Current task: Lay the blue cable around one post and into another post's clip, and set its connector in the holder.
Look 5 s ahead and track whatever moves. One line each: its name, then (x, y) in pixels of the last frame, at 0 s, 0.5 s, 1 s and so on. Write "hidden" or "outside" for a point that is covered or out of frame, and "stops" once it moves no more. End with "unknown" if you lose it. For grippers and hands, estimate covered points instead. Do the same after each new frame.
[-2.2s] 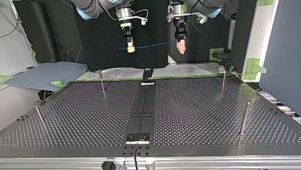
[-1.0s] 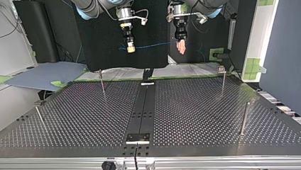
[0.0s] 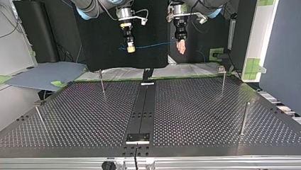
blue cable: (161, 44) (161, 44) (160, 43) (160, 43) (162, 43) (161, 44) (163, 53) (167, 64) (169, 75) (177, 81) (189, 81)
robot's left gripper: (181, 46) (181, 46) (178, 44) (178, 44) (178, 44) (178, 40) (183, 49) (187, 63) (195, 77) (214, 89) (237, 91)
robot's right gripper: (131, 49) (131, 49) (131, 49) (134, 49) (140, 49) (136, 52) (136, 61) (133, 73) (128, 84) (141, 85) (151, 86)

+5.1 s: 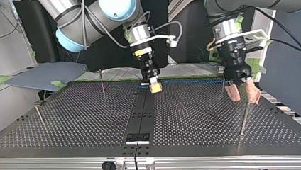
blue cable: (192, 81) (200, 80) (209, 84) (215, 89) (221, 94) (225, 99) (224, 105) (219, 108) (208, 114) (199, 118) (195, 117)
robot's left gripper: (241, 91) (247, 93) (255, 98) (268, 103) (279, 112) (277, 117) (270, 115) (261, 113) (258, 112) (254, 112) (252, 112)
robot's right gripper: (155, 86) (169, 83) (178, 86) (187, 91) (196, 97) (199, 99) (194, 110) (181, 111) (154, 115) (126, 126) (120, 121)

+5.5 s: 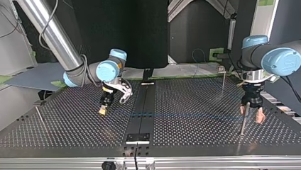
blue cable: (192, 116) (190, 107) (188, 97) (184, 88) (183, 84) (181, 83) (178, 85) (177, 87) (177, 87) (181, 84) (185, 81)
robot's left gripper: (252, 112) (252, 112) (252, 112) (251, 112) (251, 112) (251, 112) (249, 112) (247, 112) stops
robot's right gripper: (105, 109) (103, 90) (106, 74) (116, 61) (106, 60) (93, 64) (81, 63) (74, 57) (68, 55) (82, 68) (91, 67)

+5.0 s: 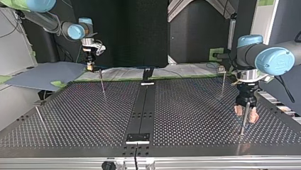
robot's left gripper: (245, 112) (246, 112) (245, 112) (245, 112) (244, 112) (243, 112) (242, 111) (240, 109) (238, 101) (250, 94) (273, 101)
robot's right gripper: (91, 67) (89, 62) (92, 62) (90, 64) (90, 64) (83, 64) (81, 68) stops

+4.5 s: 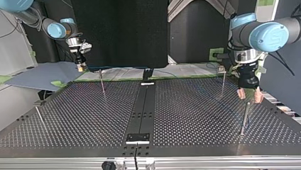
robot's left gripper: (250, 94) (273, 101) (277, 110) (266, 116) (256, 106) (249, 95) (250, 91) (258, 92) (262, 91) stops

